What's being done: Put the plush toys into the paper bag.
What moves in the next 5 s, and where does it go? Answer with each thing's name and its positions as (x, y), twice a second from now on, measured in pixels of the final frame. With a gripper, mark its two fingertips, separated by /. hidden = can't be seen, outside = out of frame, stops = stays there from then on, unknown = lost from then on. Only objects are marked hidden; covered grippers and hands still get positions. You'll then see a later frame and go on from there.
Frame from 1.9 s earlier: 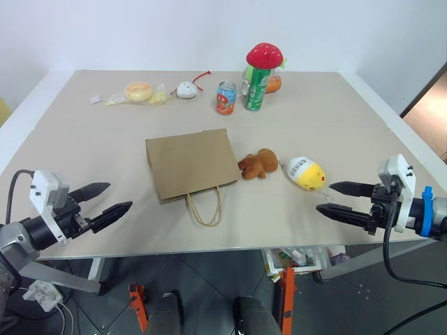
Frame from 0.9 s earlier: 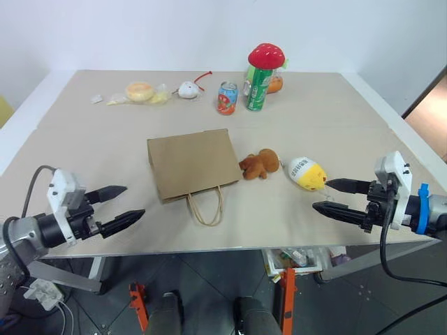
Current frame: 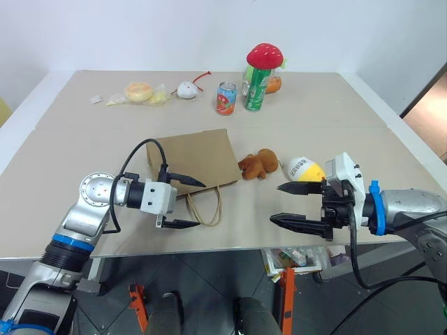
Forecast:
brown paper bag: (193, 165) (193, 165) (193, 165) (195, 163) (201, 162) (201, 163) (201, 162) (202, 159) (205, 161) (202, 163) (200, 165)
left gripper: (206, 186)/(200, 223) (207, 192)/(201, 226) (210, 193)/(206, 219) (212, 192)/(213, 200) (215, 161)/(216, 164) (218, 146)/(219, 148) (220, 129)/(221, 132) (219, 100)/(220, 103) (224, 107)/(226, 110) (220, 117)/(222, 120) (217, 126)/(219, 128)
right gripper: (277, 188)/(270, 218) (278, 188)/(269, 217) (278, 187)/(269, 216) (277, 186)/(268, 215) (263, 176)/(253, 193) (236, 161)/(231, 168) (213, 161)/(211, 164) (214, 172)/(212, 176) (220, 174)/(218, 177) (230, 172)/(228, 175) (259, 156)/(258, 159)

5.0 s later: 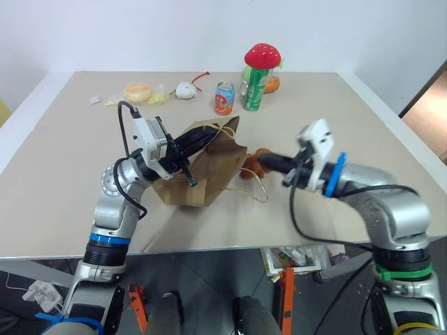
yellow and white plush toy: (306, 173) (306, 173) (305, 173) (310, 155) (258, 156) (212, 172) (210, 173) (212, 170) stops
left gripper: (217, 126)/(219, 128) (220, 129)/(222, 132) (221, 130)/(223, 133) (221, 131)/(223, 133) (222, 130)/(224, 133) stops
right gripper: (259, 156)/(258, 159) (308, 153)/(287, 166) (311, 161)/(293, 174) (315, 148)/(302, 156) (264, 149)/(253, 158) (217, 160)/(209, 174) (233, 144)/(224, 165) (263, 139)/(250, 154) (269, 146)/(257, 158) (267, 155)/(260, 161) (273, 157)/(269, 162)

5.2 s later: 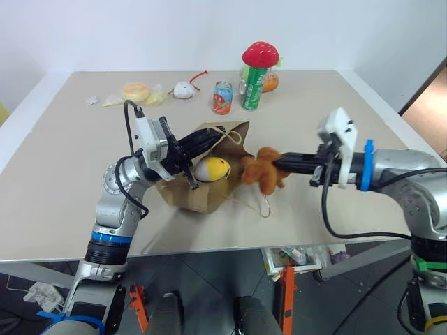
brown paper bag: (205, 169) (213, 160) (233, 164) (232, 167) (231, 167) (232, 167) (232, 169) (233, 170) (233, 170) (234, 171) (243, 159)
yellow and white plush toy: (211, 169) hidden (242, 170) (241, 167) (242, 166) (242, 167) (241, 168) (242, 169) (242, 169) (243, 170) (255, 160)
brown plush animal: (265, 170) (215, 166) (225, 163) (217, 170) (216, 169) (215, 169) (215, 170) (216, 170) (216, 170) (216, 171) (227, 171)
left gripper: (223, 128)/(225, 131) (223, 128)/(225, 131) (223, 128)/(225, 131) (226, 128)/(227, 131) (227, 127)/(228, 130) (226, 126)/(228, 129) (227, 126)/(228, 129) (227, 126)/(228, 128) (227, 126)/(228, 128) (227, 126)/(228, 128) (221, 112)/(222, 114)
right gripper: (277, 158)/(272, 163) (225, 155)/(222, 158) (236, 152)/(233, 156) (233, 144)/(221, 161) (253, 156)/(245, 186) (294, 186)/(285, 214) (274, 203)/(264, 227) (264, 209)/(253, 230) (253, 216)/(250, 221) (252, 217)/(251, 221) (256, 168)/(255, 171)

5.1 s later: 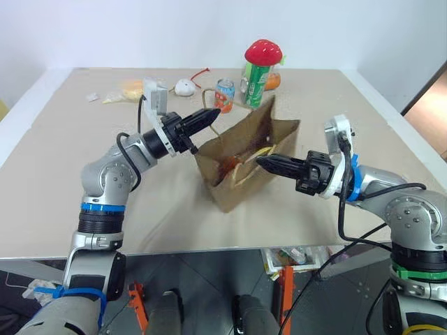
brown paper bag: (245, 156) (243, 155) (245, 157) (249, 166) (251, 170) (251, 170) (251, 170) (251, 170) (250, 167) (248, 163) (248, 161)
yellow and white plush toy: (257, 158) hidden hidden hidden hidden (263, 174) (263, 174) (263, 174) hidden hidden hidden
brown plush animal: (230, 171) hidden hidden hidden (237, 177) (237, 177) (237, 177) (237, 177) hidden hidden hidden
left gripper: (219, 109)/(221, 111) (216, 107)/(217, 109) (219, 105)/(221, 107) (211, 106)/(216, 109) (193, 116)/(201, 122) (185, 134)/(191, 150) (181, 150)/(187, 176) (193, 152)/(198, 180) (201, 150)/(207, 178) (205, 151)/(210, 177) (203, 147)/(208, 170)
right gripper: (257, 158)/(256, 161) (263, 140)/(261, 142) (267, 127)/(266, 130) (279, 134)/(273, 144) (303, 129)/(294, 146) (323, 124)/(315, 141) (290, 204)/(289, 210) (260, 198)/(258, 201) (251, 179)/(249, 182) (245, 173)/(243, 176) (241, 170)/(239, 173)

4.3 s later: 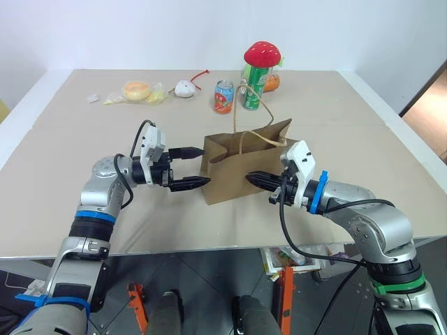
brown paper bag: (248, 163) (248, 162) (247, 160) (249, 160) (249, 160) (249, 160) (249, 161) (249, 161) (239, 150) stops
left gripper: (205, 152)/(211, 179) (204, 149)/(209, 172) (202, 145)/(207, 165) (197, 141)/(201, 158) (207, 144)/(211, 161) (210, 147)/(215, 163) (209, 150)/(213, 167) (208, 149)/(212, 166) (208, 149)/(211, 166) (217, 154)/(226, 176) (219, 150)/(230, 172)
right gripper: (247, 174)/(245, 177) (243, 171)/(241, 174) (238, 169)/(236, 171) (229, 165)/(228, 168) (230, 163)/(229, 165) (234, 156)/(233, 159) (235, 153)/(233, 155) (231, 169)/(229, 172) (235, 160)/(233, 163) (235, 158)/(233, 161) (235, 156)/(233, 158)

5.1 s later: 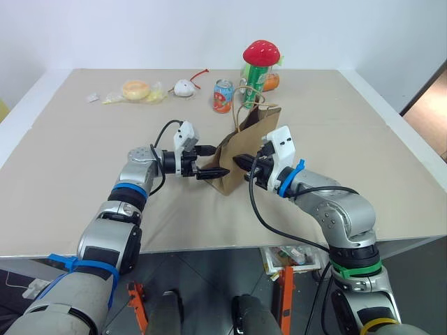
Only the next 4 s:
brown paper bag: (242, 149) (244, 145) (247, 140) (249, 140) (242, 138) (226, 143) (225, 156) (224, 168) (223, 178)
left gripper: (219, 150)/(230, 171) (220, 144)/(234, 162) (220, 137)/(238, 153) (230, 133)/(243, 142) (226, 135)/(228, 137) (191, 138)/(193, 140) (192, 140)/(193, 152) (193, 142)/(193, 164) (191, 131)/(190, 161)
right gripper: (235, 156)/(233, 158) (236, 155)/(234, 158) (238, 154)/(236, 157) (238, 157)/(237, 159) (260, 153)/(258, 155) (305, 148)/(304, 151) (302, 162)/(300, 165) (298, 177)/(297, 180) (295, 188)/(294, 191)

